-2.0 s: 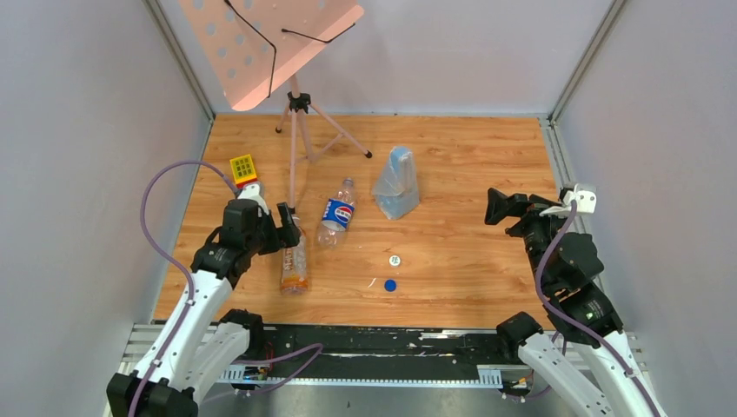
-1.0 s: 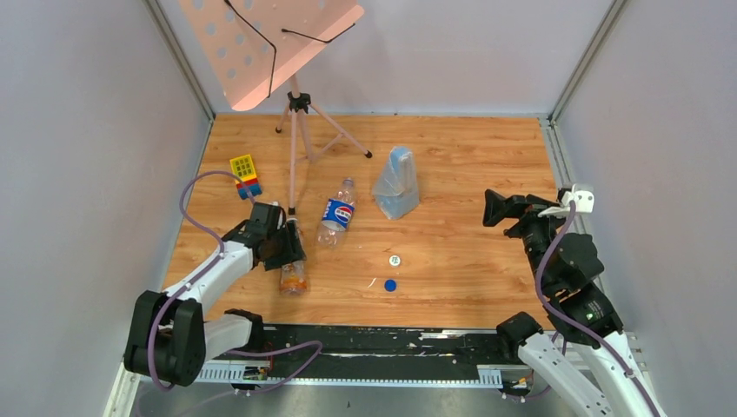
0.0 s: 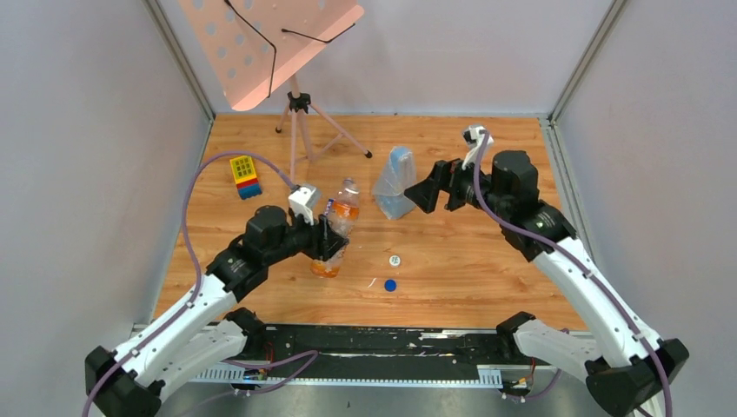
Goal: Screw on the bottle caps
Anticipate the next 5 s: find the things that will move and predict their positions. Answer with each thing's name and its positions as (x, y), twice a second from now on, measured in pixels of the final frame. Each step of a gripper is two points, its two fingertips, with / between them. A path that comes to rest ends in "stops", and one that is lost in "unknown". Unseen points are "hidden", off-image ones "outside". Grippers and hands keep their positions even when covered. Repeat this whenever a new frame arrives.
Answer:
orange-label plastic bottle: (336, 233) (356, 228) (359, 226) (360, 227) (360, 221) (360, 215) (361, 211) (364, 218) (366, 222) (366, 219) (355, 218)
robot's left gripper: (334, 233)/(348, 239) (356, 223)/(370, 236) (360, 220)/(373, 234) (359, 218)/(375, 237) (338, 208)/(365, 226) (326, 206)/(355, 223) (339, 205)/(363, 231) (358, 195)/(376, 227) (369, 199)/(383, 230) (369, 206)/(380, 228) (358, 210)/(369, 228)
robot's right gripper: (406, 190)/(433, 182) (386, 191)/(401, 190) (384, 192)/(392, 192) (382, 191)/(387, 191) (385, 189)/(390, 188) (390, 186)/(395, 184) (395, 187)/(401, 184) (396, 193)/(401, 189) (395, 196)/(399, 193) (395, 197)/(398, 193) (394, 199)/(406, 188)

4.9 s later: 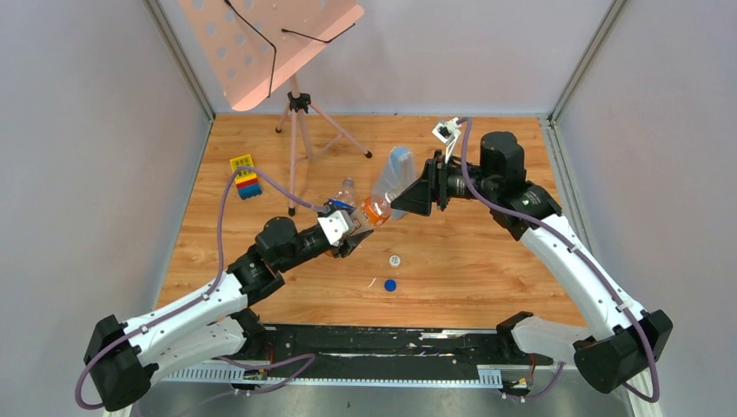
orange-label plastic bottle: (360, 221) (335, 211) (321, 215) (314, 219) (313, 219) (311, 219) (313, 218) (328, 222) (348, 225) (357, 231) (360, 229)
white bottle cap: (395, 260) (395, 260) (395, 260) (395, 261) (395, 262) (395, 263) (394, 263) hidden (412, 212) (414, 215) (409, 224)
robot's left gripper: (362, 210)/(373, 229) (335, 206)/(348, 222) (322, 214)/(333, 229) (311, 216)/(322, 231) (308, 215)/(320, 229) (309, 215)/(321, 229) (312, 216)/(324, 230) (325, 218)/(336, 232) (346, 214)/(353, 230) (363, 225)/(365, 242) (368, 224)/(369, 243)
robot's right gripper: (392, 202)/(401, 193) (399, 191)/(421, 183) (385, 239)/(408, 232) (386, 258)/(404, 251) (389, 261)/(402, 256) (388, 265)/(401, 259) (390, 264)/(398, 259) (397, 232)/(406, 228) (407, 216)/(415, 210) (412, 224)/(416, 213) (408, 231)/(410, 219)

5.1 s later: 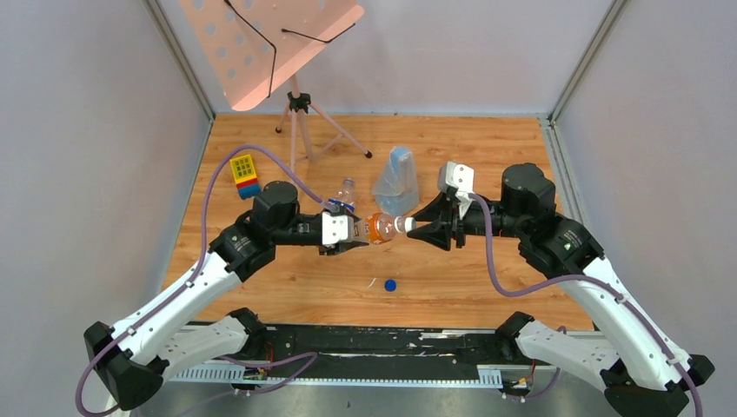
orange-label plastic bottle: (360, 229) (349, 236) (346, 237) (329, 232) (321, 229) (324, 229) (325, 230) (326, 230) stops
white bottle cap: (409, 225) (403, 233) (400, 236) (398, 224) (405, 245) (411, 255) (409, 255) (409, 255) (409, 255) (401, 244) (403, 223)
robot's left gripper: (369, 226)/(369, 244) (361, 233)/(357, 251) (360, 238)/(355, 255) (336, 226)/(337, 242) (327, 221)/(332, 236) (330, 221)/(335, 236) (331, 223)/(336, 238) (333, 224)/(337, 239) (333, 224)/(338, 239) stops
robot's right gripper: (408, 232)/(410, 219) (403, 239)/(402, 225) (396, 244)/(394, 230) (397, 230)/(400, 219) (401, 246)/(408, 241) (407, 259)/(415, 255) (404, 258)/(413, 254) (402, 257)/(415, 252) (404, 255)/(413, 252) (396, 242)/(405, 239) (399, 217)/(404, 214)

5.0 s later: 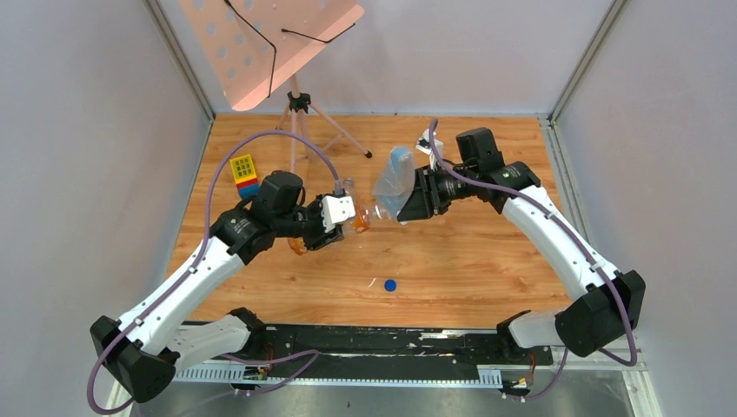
orange-label plastic bottle: (332, 228) (338, 230) (343, 233) (349, 236) (351, 241) (353, 244) (356, 243) (357, 239) (355, 229) (354, 215) (357, 207)
white bottle cap: (403, 221) (402, 220) (401, 220) (400, 221) (403, 227) (404, 229) (405, 223) (403, 214) (399, 206) (396, 202) hidden
robot's left gripper: (340, 223)/(343, 238) (350, 224)/(351, 239) (353, 225)/(355, 240) (359, 236)/(359, 250) (363, 244)/(361, 257) (364, 244)/(363, 257) (371, 246)/(370, 257) (370, 243)/(370, 253) (365, 226)/(369, 239) (358, 205)/(363, 217) (359, 195)/(365, 206)
robot's right gripper: (399, 217)/(404, 214) (399, 208)/(402, 202) (398, 212)/(400, 207) (401, 224)/(401, 217) (403, 232)/(402, 223) (404, 235)/(402, 225) (407, 229)/(405, 217) (404, 223)/(401, 211) (399, 210)/(400, 202) (393, 196)/(399, 199) (396, 183)/(403, 186)

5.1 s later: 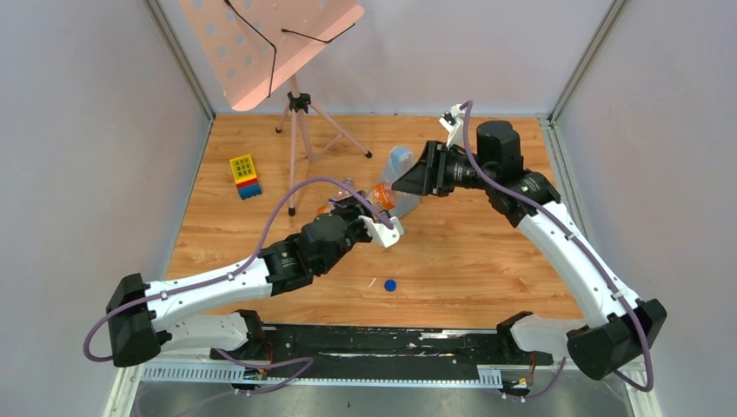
orange-label plastic bottle: (358, 205) (357, 220) (362, 231) (363, 235) (362, 234) (360, 229) (358, 223) (356, 217) (360, 227) (366, 240) (363, 237)
white bottle cap: hidden hidden (410, 223) (410, 225) (409, 224) (406, 217) (403, 213) (400, 209) (408, 222) (416, 236) (411, 229)
robot's left gripper: (365, 194)/(371, 206) (366, 218)/(368, 232) (374, 232)/(373, 246) (375, 236)/(374, 250) (375, 236)/(374, 249) (371, 227)/(372, 240) (359, 199)/(362, 210) (361, 202)/(364, 215) (374, 228)/(374, 243) (378, 239)/(376, 253) (379, 241)/(377, 255)
robot's right gripper: (393, 185)/(404, 185) (400, 206)/(410, 182) (412, 234)/(414, 203) (411, 234)/(411, 216) (411, 232)/(411, 218) (406, 220)/(407, 210) (398, 198)/(404, 201) (404, 201)/(414, 193) (417, 237)/(419, 210) (418, 243)/(417, 222) (416, 243)/(415, 230)

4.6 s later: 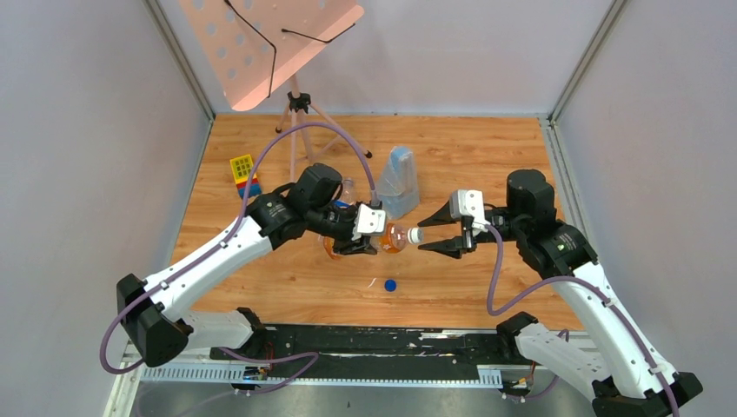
orange-label plastic bottle: (366, 240) (361, 235) (360, 227) (369, 218) (364, 221) (364, 234) (364, 236) (359, 229) (365, 223) (377, 218) (381, 211)
white bottle cap: (416, 235) (410, 227) (405, 218) (415, 217) (408, 216) (411, 230) (411, 231) (406, 222) (412, 219) (422, 214) (417, 192)
robot's left gripper: (378, 239)/(376, 253) (379, 241)/(377, 255) (364, 220)/(367, 233) (380, 211)/(381, 223) (362, 210)/(364, 224) (374, 232)/(373, 246) (375, 235)/(374, 248) (372, 230)/(372, 244) (364, 211)/(367, 223) (370, 208)/(374, 221) (382, 202)/(390, 215)
robot's right gripper: (418, 245)/(417, 226) (415, 242)/(414, 229) (399, 216)/(403, 211) (395, 205)/(398, 206) (417, 218)/(426, 197) (416, 240)/(417, 213) (413, 240)/(412, 222) (406, 229)/(407, 217) (399, 209)/(405, 209) (410, 194)/(423, 188) (411, 196)/(424, 183)

